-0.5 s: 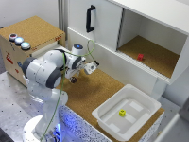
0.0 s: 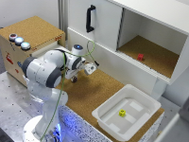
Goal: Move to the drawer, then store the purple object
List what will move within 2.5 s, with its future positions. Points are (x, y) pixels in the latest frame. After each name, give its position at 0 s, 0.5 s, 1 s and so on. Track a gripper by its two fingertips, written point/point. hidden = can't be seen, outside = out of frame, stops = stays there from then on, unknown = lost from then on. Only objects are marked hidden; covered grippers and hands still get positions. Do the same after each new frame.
dark purple cube: (74, 79) (77, 78) (77, 70) (73, 58) (65, 48) (57, 47)
gripper: (77, 75)/(74, 77) (78, 75)/(76, 77) (81, 65)/(78, 67) (75, 53)/(72, 56) (65, 44)/(63, 47) (57, 43)/(54, 46)

